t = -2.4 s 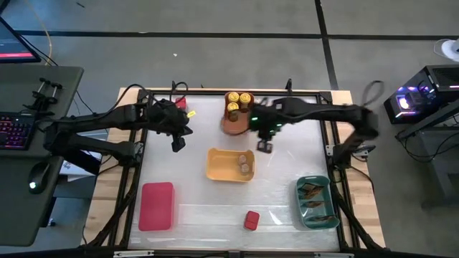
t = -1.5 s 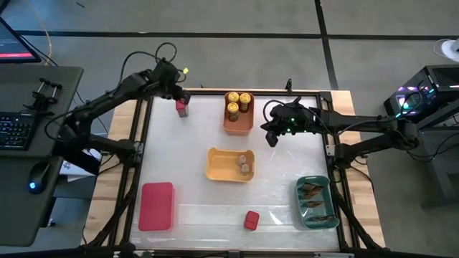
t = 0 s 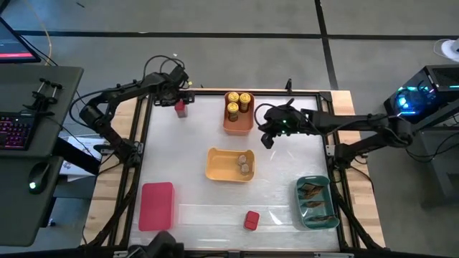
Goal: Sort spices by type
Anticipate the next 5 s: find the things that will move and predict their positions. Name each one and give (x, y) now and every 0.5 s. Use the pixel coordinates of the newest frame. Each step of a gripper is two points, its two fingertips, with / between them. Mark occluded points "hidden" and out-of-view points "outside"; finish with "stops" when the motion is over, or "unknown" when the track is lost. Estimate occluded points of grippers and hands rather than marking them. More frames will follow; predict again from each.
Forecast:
red-lidded square spice jar: (181, 109) (180, 108) (181, 117) (169, 151) (155, 179) (155, 186) (157, 191) stops
robot's left gripper: (174, 104)/(185, 103) (173, 109)/(184, 109) (177, 106)/(184, 107) (165, 159)/(167, 166) (153, 175)/(152, 185) (155, 186)/(154, 196) (157, 187)/(157, 197) (155, 187)/(155, 198) (154, 188)/(153, 199) (153, 186)/(151, 201) (156, 181)/(154, 196)
robot's right gripper: (258, 128)/(258, 128) (252, 130)/(252, 130) (251, 130)/(251, 130) (246, 132)/(246, 132) (238, 139)/(238, 139) (239, 144)/(239, 144) (240, 146)/(240, 146) stops

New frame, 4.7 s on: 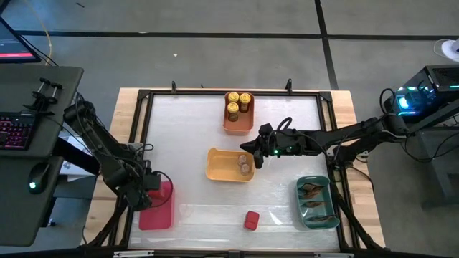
red-lidded square spice jar: (252, 221) (252, 221) (252, 221) (245, 219) (239, 217) (227, 213) (215, 208) stops
robot's left gripper: (151, 180)/(150, 195) (169, 180)/(168, 197) (196, 171)/(195, 186) (188, 148)/(188, 149) (178, 163)/(178, 163) (181, 186)/(181, 186) (183, 186)/(183, 187) (211, 189)/(206, 202) (214, 197)/(207, 209) (214, 202)/(207, 214) (216, 197)/(210, 209)
robot's right gripper: (240, 146)/(240, 146) (239, 151)/(239, 151) (249, 192)/(249, 192) (265, 223)/(265, 223) (251, 223)/(251, 223) (220, 202)/(220, 202) (210, 181)/(210, 181) (243, 158)/(243, 158) (250, 160)/(250, 160) stops

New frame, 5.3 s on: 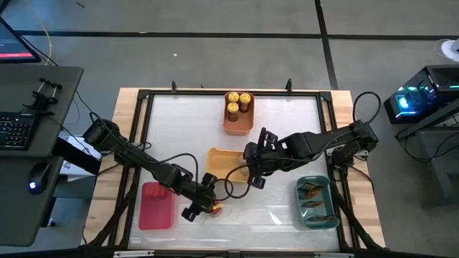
red-lidded square spice jar: (214, 207) (217, 204) (217, 204) (209, 194) (190, 196) (172, 198) (153, 200) stops
robot's left gripper: (215, 198)/(209, 210) (217, 195)/(210, 207) (218, 196)/(211, 207) (211, 189)/(206, 198) (161, 200)/(158, 211) (152, 200)/(151, 210) (151, 193)/(151, 205) (146, 190)/(146, 203) (143, 183)/(142, 197) (163, 138)/(164, 141) (181, 137)/(181, 137)
robot's right gripper: (250, 160)/(250, 160) (248, 160)/(248, 160) (247, 160)/(247, 160) (246, 157)/(246, 157) (237, 145)/(237, 145) (235, 142)/(235, 141) (234, 143)/(234, 143) (234, 144)/(234, 144) (236, 145)/(236, 144) (251, 148)/(251, 148) (258, 153)/(258, 153)

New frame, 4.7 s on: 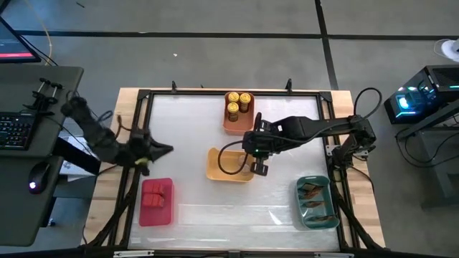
robot's left gripper: (173, 147)/(173, 147) (177, 133)/(177, 133) (179, 135)/(179, 135) (179, 132)/(179, 132) (179, 132)/(179, 132) (179, 132)/(179, 132) (180, 134)/(180, 134) (179, 136)/(179, 136) (179, 136)/(179, 136) (178, 159)/(178, 159) (179, 156)/(179, 156)
robot's right gripper: (252, 151)/(252, 151) (266, 152)/(266, 152) (279, 145)/(279, 145) (267, 131)/(267, 131) (279, 139)/(279, 139) (286, 146)/(286, 146) (284, 152)/(284, 152) stops

